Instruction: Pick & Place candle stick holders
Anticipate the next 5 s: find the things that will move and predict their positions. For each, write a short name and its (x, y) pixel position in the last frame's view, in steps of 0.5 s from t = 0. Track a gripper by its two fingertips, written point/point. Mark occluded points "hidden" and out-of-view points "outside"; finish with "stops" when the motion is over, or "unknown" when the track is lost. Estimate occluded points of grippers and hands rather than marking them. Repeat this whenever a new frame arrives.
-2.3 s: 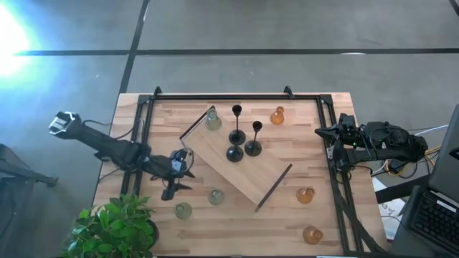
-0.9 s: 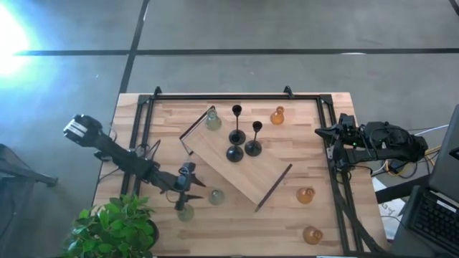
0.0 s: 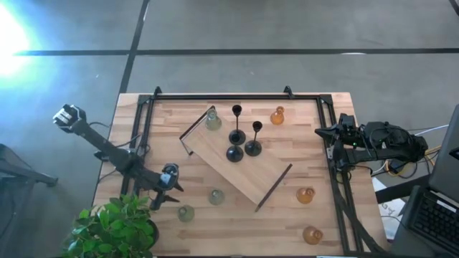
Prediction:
green glass candle holder: (186, 213) (186, 213) (186, 213) (186, 213) (186, 213) (186, 213) (186, 212) (188, 207) (190, 203) (197, 182) (204, 162)
robot's left gripper: (185, 192)/(180, 202) (171, 204)/(164, 214) (175, 205)/(168, 215) (180, 206)/(173, 216) (185, 208)/(179, 218) (188, 210)/(182, 220) (191, 210)/(185, 220) (192, 210)/(188, 216) (192, 199)/(188, 207) (189, 187)/(187, 196) (199, 163)/(200, 171)

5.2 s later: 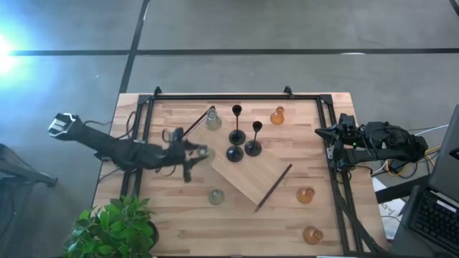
green glass candle holder: (207, 153) (208, 148) (210, 143) (211, 139) stops
robot's left gripper: (204, 147)/(206, 154) (213, 135)/(216, 141) (212, 133)/(216, 140) (210, 129)/(214, 134) (211, 127)/(214, 133) (211, 126)/(214, 132) (212, 127)/(215, 132) (212, 127)/(216, 133) (212, 128)/(216, 134) (212, 127)/(216, 134) (211, 124)/(217, 136)

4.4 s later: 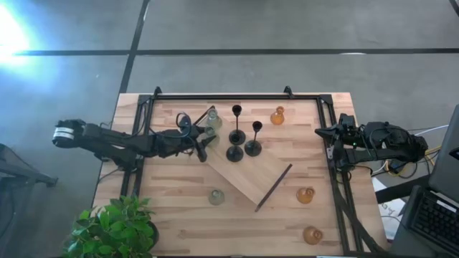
robot's left gripper: (212, 127)/(216, 134) (211, 124)/(217, 136) (209, 125)/(216, 138) (200, 124)/(206, 138) (194, 152)/(192, 167) (200, 173)/(197, 187) (204, 179)/(203, 194) (210, 184)/(209, 198) (215, 187)/(214, 201) (221, 190)/(220, 204) (223, 189)/(223, 196)

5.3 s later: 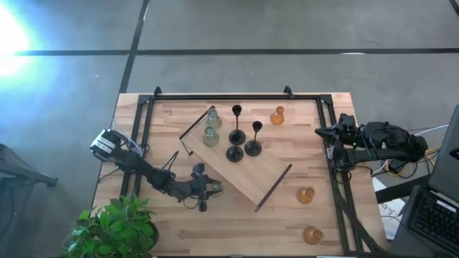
green glass candle holder: (215, 190) (209, 180) (201, 171) (199, 166) (199, 161) (205, 158) (210, 156) stops
robot's left gripper: (223, 184)/(223, 191) (216, 173)/(217, 180) (206, 163)/(208, 169) (204, 156)/(207, 163) (203, 150)/(206, 157) (207, 145)/(210, 151) (213, 144)/(216, 150) stops

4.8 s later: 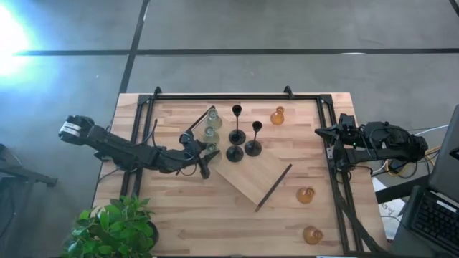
robot's left gripper: (215, 143)/(219, 149) (215, 142)/(219, 150) (215, 141)/(220, 150) (214, 140)/(220, 151) (213, 140)/(219, 151) (210, 140)/(216, 151) (206, 141)/(212, 153) (197, 141)/(202, 153) (179, 132)/(183, 143) (169, 131)/(169, 131) (165, 130)/(165, 130)

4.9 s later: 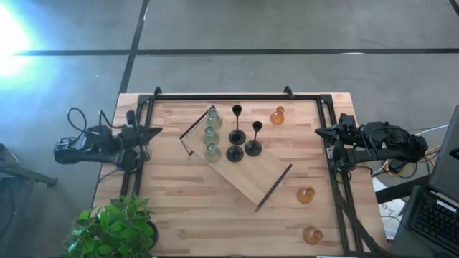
robot's left gripper: (165, 130)/(165, 130) (173, 139)/(173, 139) (175, 141)/(175, 141) (176, 150)/(176, 150) (179, 155)/(179, 155) (180, 154)/(180, 154) (179, 145)/(179, 145) stops
robot's right gripper: (314, 131)/(314, 131) (314, 131)/(314, 131) (314, 131)/(314, 131) (314, 131)/(314, 131) (314, 131)/(314, 131) (314, 131)/(314, 131) (314, 131)/(314, 131) (314, 131)/(314, 131) (314, 131)/(314, 131) (316, 123)/(316, 123) (335, 92)/(335, 92)

